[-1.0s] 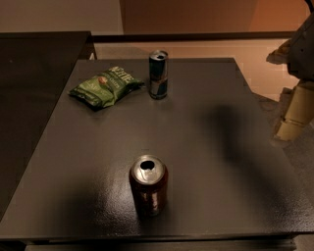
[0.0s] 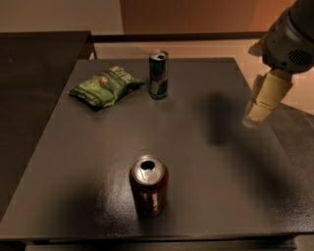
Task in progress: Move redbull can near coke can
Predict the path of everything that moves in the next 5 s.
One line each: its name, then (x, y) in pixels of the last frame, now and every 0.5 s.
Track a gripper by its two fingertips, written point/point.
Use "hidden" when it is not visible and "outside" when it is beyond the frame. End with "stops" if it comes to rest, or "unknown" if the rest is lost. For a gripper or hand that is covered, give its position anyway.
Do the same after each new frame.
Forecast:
blue and silver Red Bull can: (158, 75) (158, 75) (158, 75) (158, 75) (158, 75) (158, 75) (158, 75) (158, 75) (158, 75) (164, 75) (173, 79)
robot gripper with beige fingers: (249, 123)/(250, 51) (228, 106)/(237, 43) (209, 90)/(224, 37) (192, 83)/(210, 38) (177, 79)/(196, 39) (167, 80)/(188, 42) (157, 83)/(179, 46) (151, 83)/(169, 52) (149, 77)/(155, 63) (155, 74)/(160, 61) (164, 77)/(169, 63)

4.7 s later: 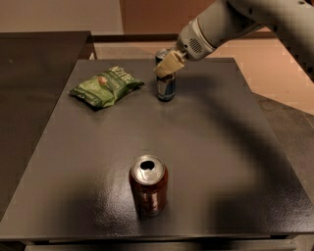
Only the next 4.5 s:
blue and silver Red Bull can: (166, 76) (177, 81) (187, 87) (196, 106) (199, 125) (199, 137) (198, 146) (196, 153) (194, 160) (192, 165)
robot gripper with beige fingers: (156, 73)/(161, 60) (168, 79)/(173, 65) (180, 85)/(185, 69) (189, 107)/(194, 86) (193, 128)/(196, 102) (194, 142)/(193, 115) (192, 153)/(189, 123) (190, 161)/(186, 130) (189, 168)/(183, 136) (187, 173)/(180, 142)

